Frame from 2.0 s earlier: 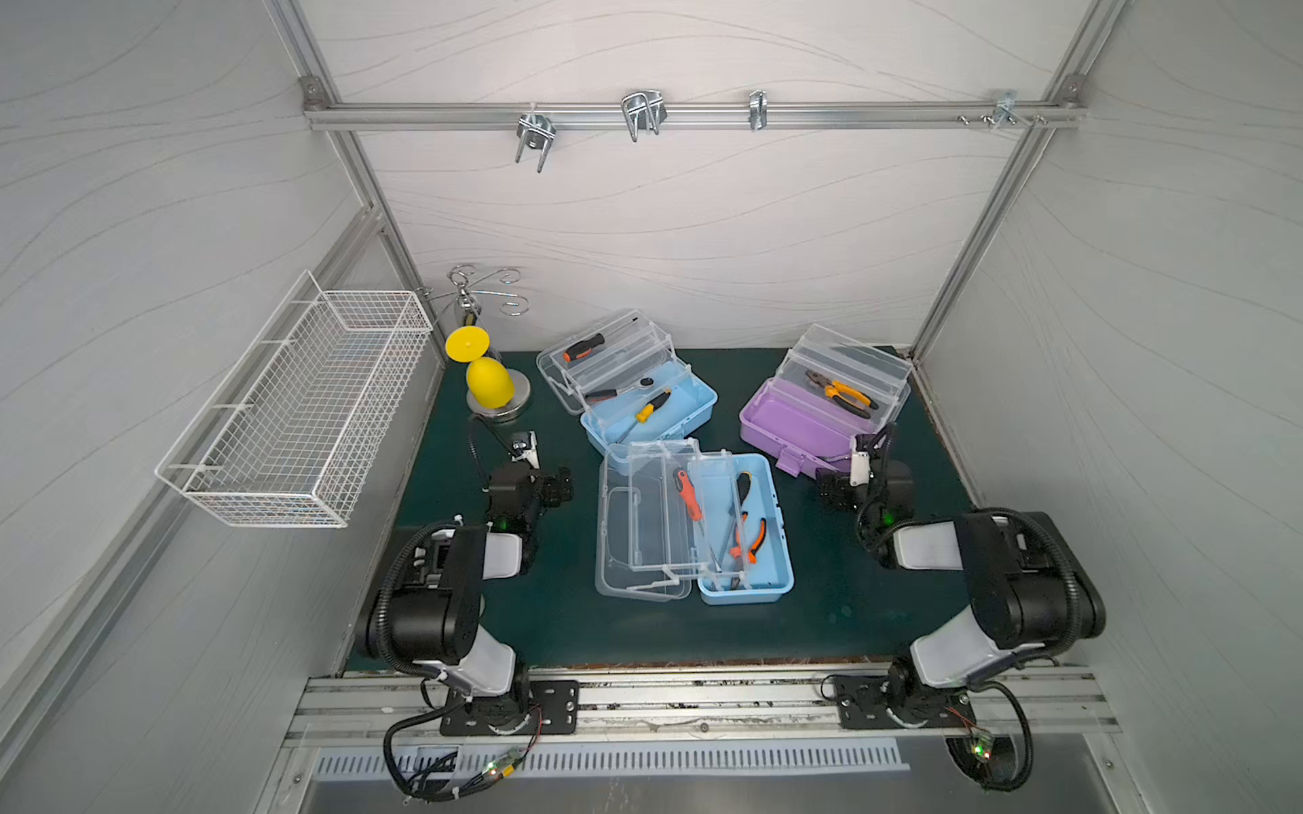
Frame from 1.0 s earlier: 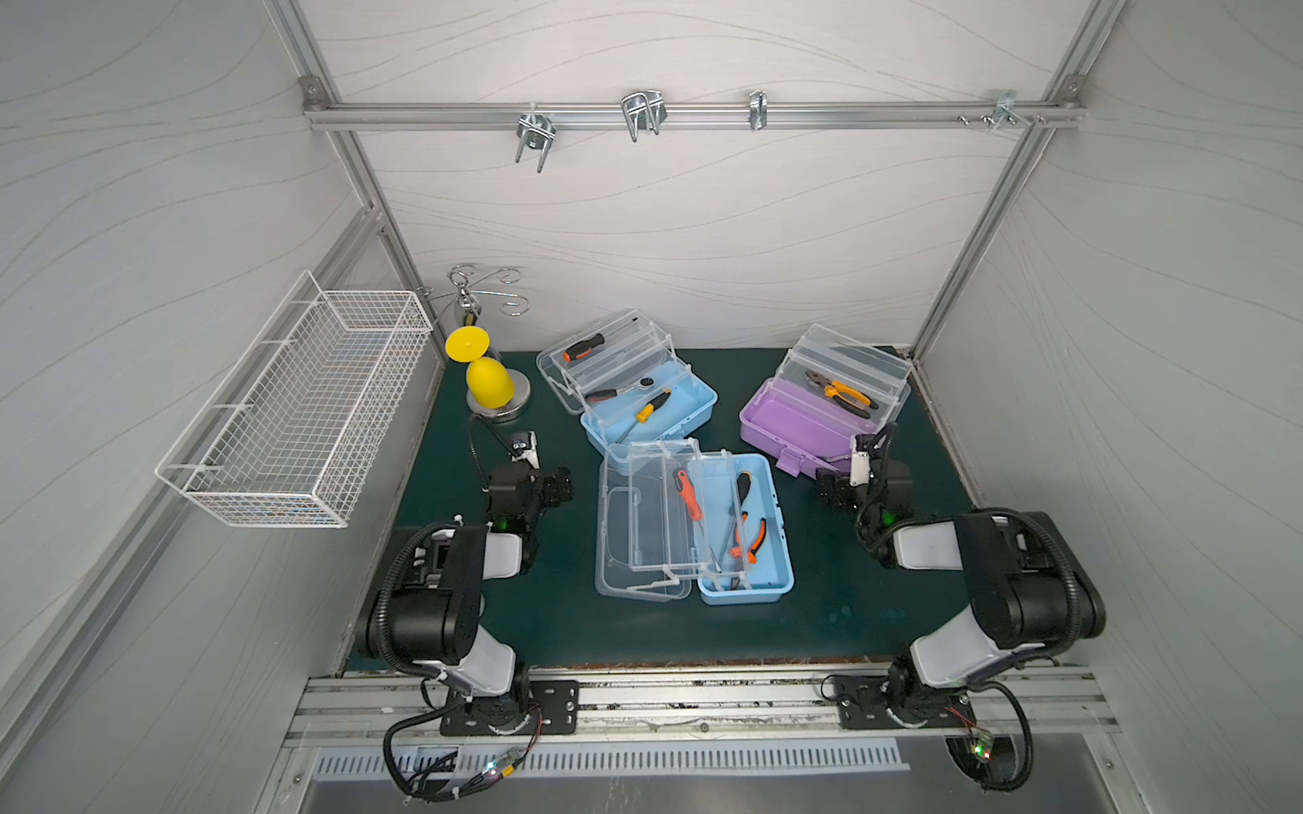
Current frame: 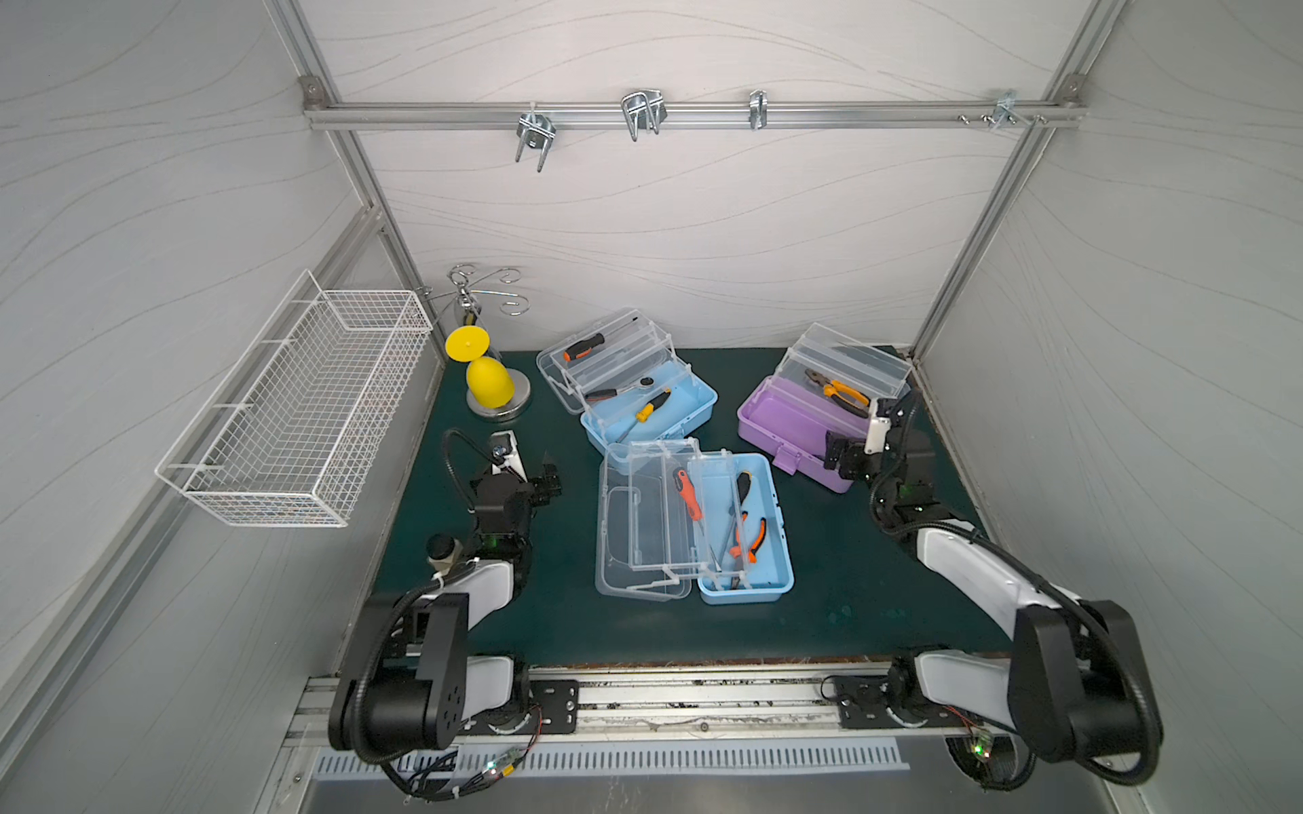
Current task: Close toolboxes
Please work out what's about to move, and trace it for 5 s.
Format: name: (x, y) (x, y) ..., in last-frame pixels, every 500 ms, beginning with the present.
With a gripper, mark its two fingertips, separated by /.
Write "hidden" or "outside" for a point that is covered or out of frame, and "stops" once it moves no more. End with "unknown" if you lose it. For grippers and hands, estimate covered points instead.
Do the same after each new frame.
robot's left gripper: (495, 461)/(545, 453) (523, 473)/(564, 451) (574, 499)/(609, 477) (594, 503)/(624, 479) (612, 493)/(640, 473) (619, 487)/(650, 471) (619, 487)/(652, 472) (620, 486)/(654, 471) (624, 479)/(659, 468) (611, 488)/(651, 480) (638, 487)/(676, 479)
robot's right gripper: (830, 434)/(879, 439) (821, 468)/(865, 482) (798, 519)/(835, 532) (771, 522)/(802, 537) (757, 518)/(787, 535) (750, 523)/(782, 538) stops

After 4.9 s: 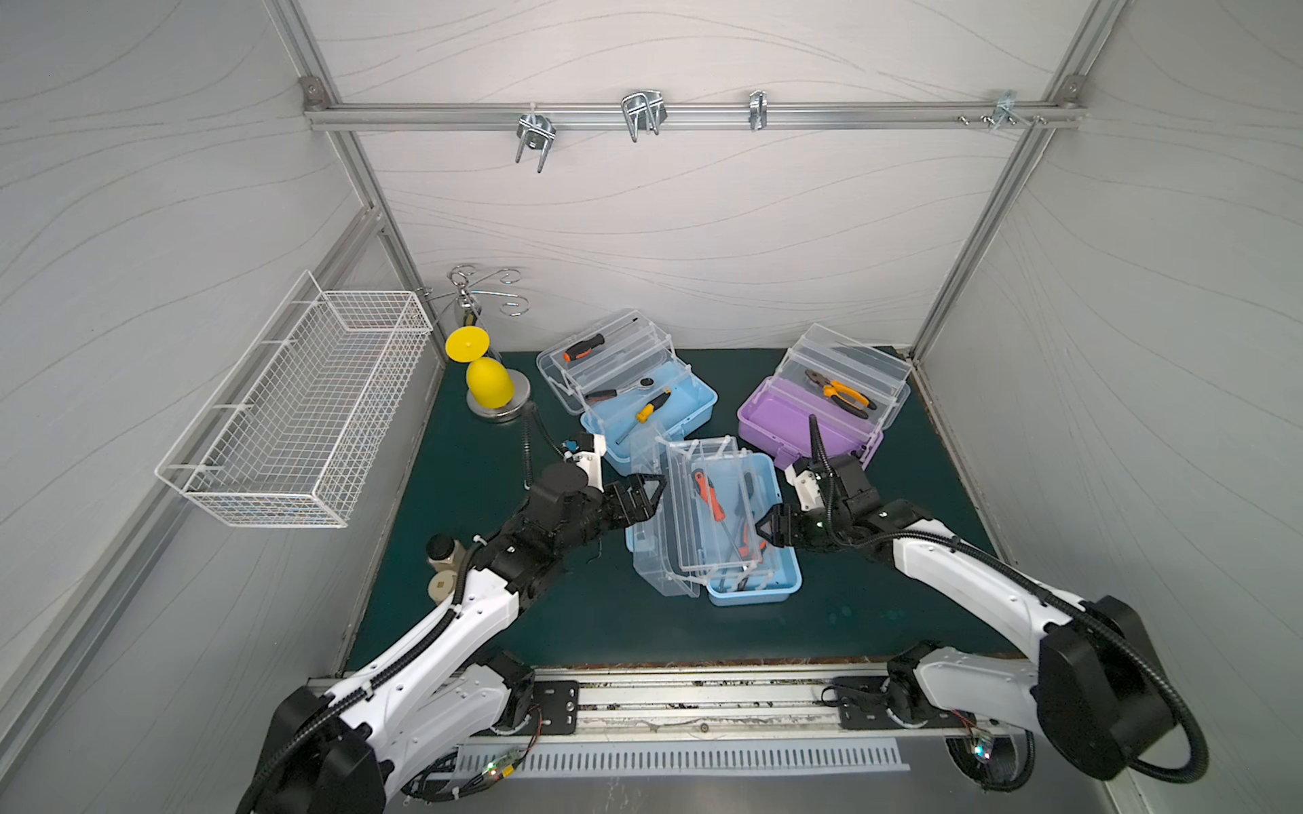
light blue toolbox with clear lid: (713, 523) (724, 519) (728, 517) (735, 517) (745, 525) (745, 525) (729, 525) (713, 525) stops
robot's left gripper: (627, 487)/(665, 479) (678, 476)/(718, 475) (692, 468)/(734, 469) (705, 466)/(749, 471) (711, 476)/(755, 482) (682, 470)/(730, 476) (612, 487)/(663, 483) (648, 490)/(699, 495) (677, 491)/(728, 511) (665, 487)/(714, 510) (665, 487)/(715, 510)
robot's right gripper: (755, 530)/(782, 534) (751, 534)/(781, 539) (759, 537)/(801, 543) (781, 529)/(825, 537) (797, 527)/(844, 538) (791, 534)/(837, 544) (757, 546)/(801, 549) (766, 527)/(812, 532) (794, 531)/(840, 544) (794, 552)/(839, 567) (784, 544)/(827, 560)

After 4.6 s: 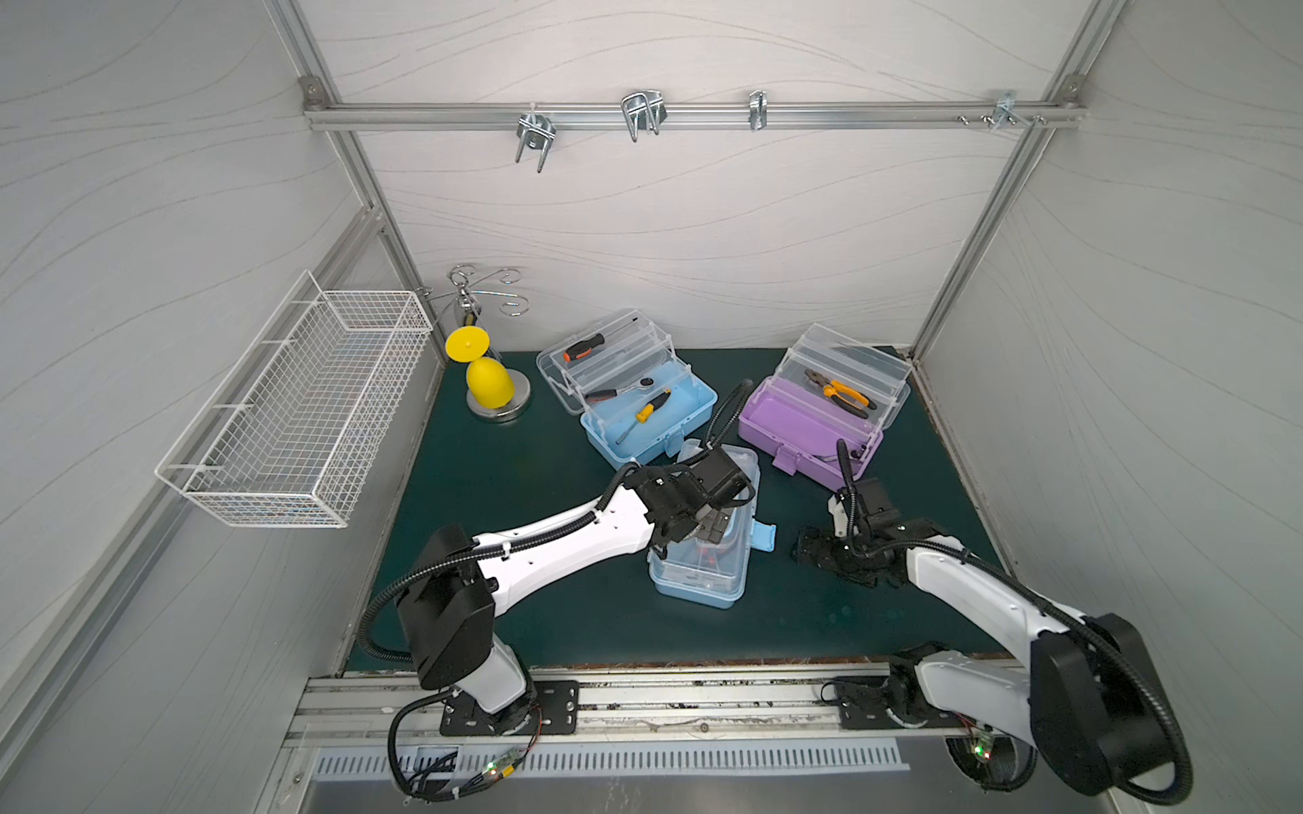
robot's right gripper: (792, 554)/(837, 569) (781, 540)/(823, 556) (766, 537)/(804, 549) (761, 537)/(792, 548) (759, 536)/(783, 546) (762, 532)/(782, 541) (760, 531)/(777, 539) (756, 530)/(767, 535) (762, 531)/(767, 533) (768, 530)/(773, 531) (750, 520)/(758, 522)

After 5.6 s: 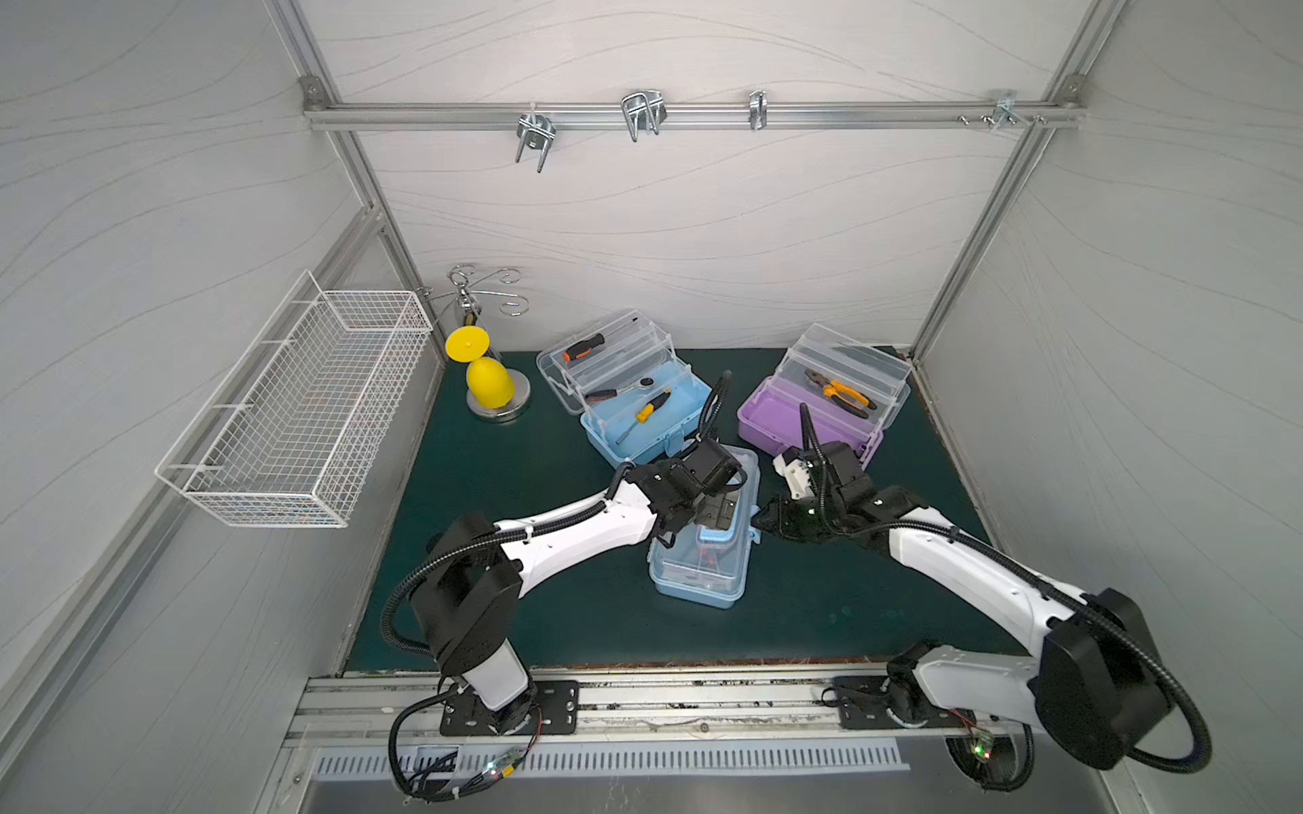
robot's right gripper: (750, 523)/(757, 525) (750, 525)/(755, 526) (749, 526)/(755, 527) (775, 527)/(788, 531) (768, 545)/(783, 549) (759, 532)/(772, 535) (757, 530)/(770, 534) (750, 522)/(765, 526) (736, 487)/(755, 491) (737, 512)/(755, 514) (740, 513)/(753, 514)

